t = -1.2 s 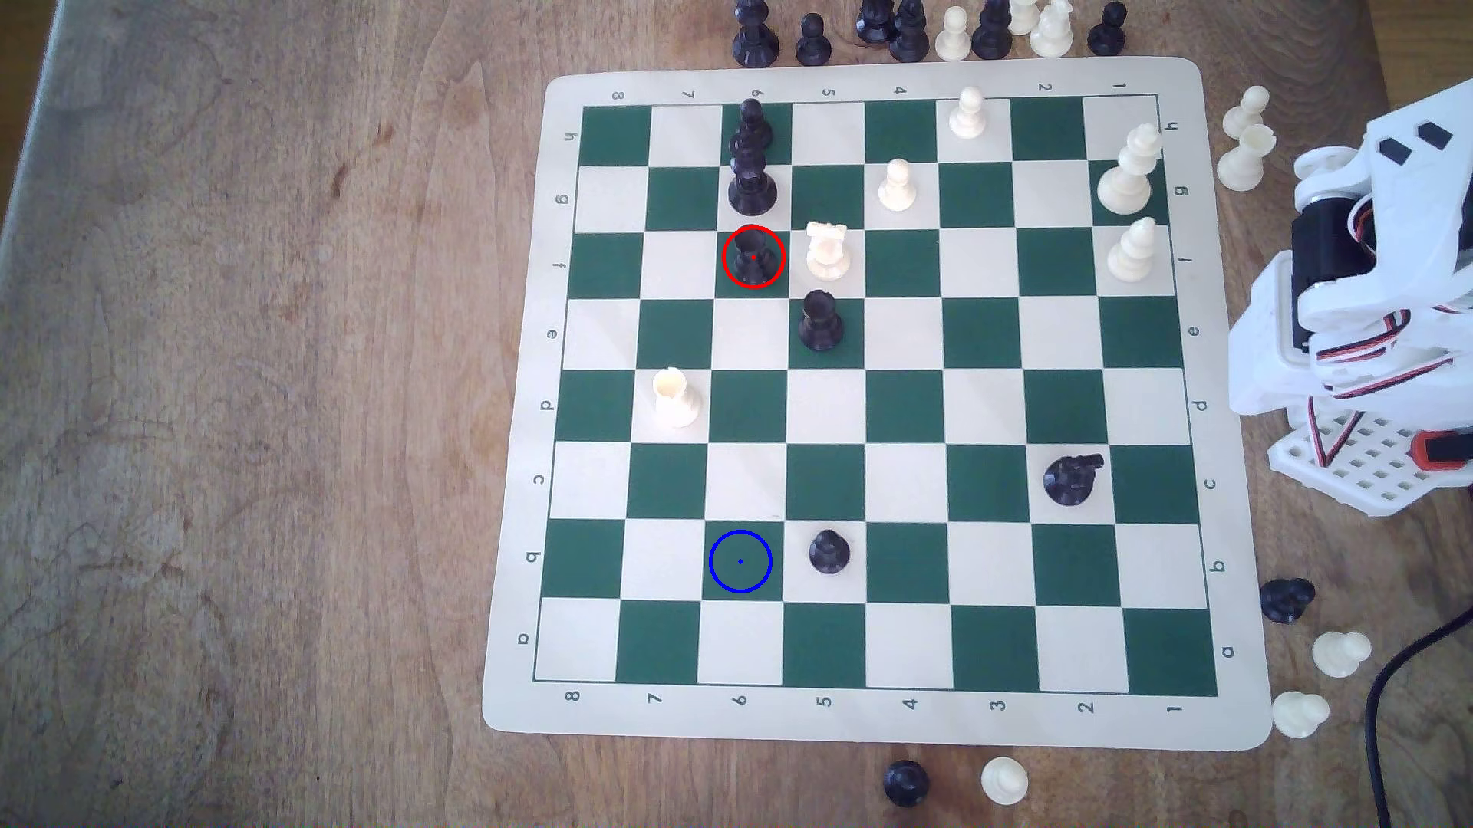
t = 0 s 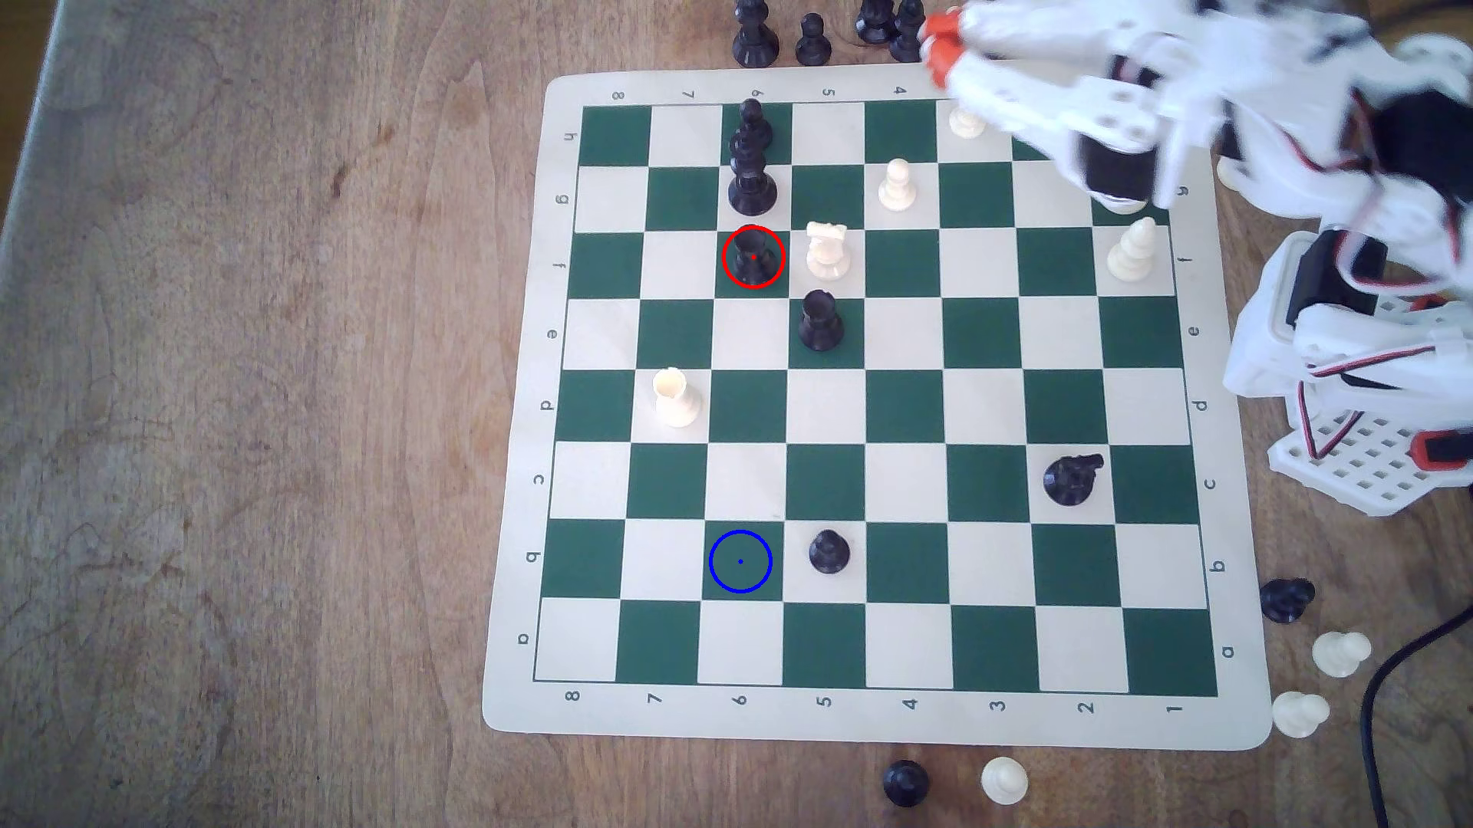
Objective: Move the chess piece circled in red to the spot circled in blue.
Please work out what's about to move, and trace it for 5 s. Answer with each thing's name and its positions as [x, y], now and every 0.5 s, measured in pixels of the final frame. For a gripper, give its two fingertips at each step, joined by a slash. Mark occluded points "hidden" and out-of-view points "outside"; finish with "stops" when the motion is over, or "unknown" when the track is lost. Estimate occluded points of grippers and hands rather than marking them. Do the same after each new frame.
black chess rook: [753, 258] [753, 258] [753, 258] [753, 258] [753, 258] [751, 253] [749, 247] [747, 289] [745, 402] [743, 515] [741, 532]
gripper: [898, 83]/[898, 83] [785, 154]/[785, 154] [736, 195]/[752, 168] [741, 245]/[754, 216] [736, 255]/[749, 227] [724, 260]/[735, 235] [719, 260]/[726, 243] [700, 263]/[706, 244] [746, 532]/[741, 510] [723, 542]/[719, 522] [724, 597]/[719, 576]

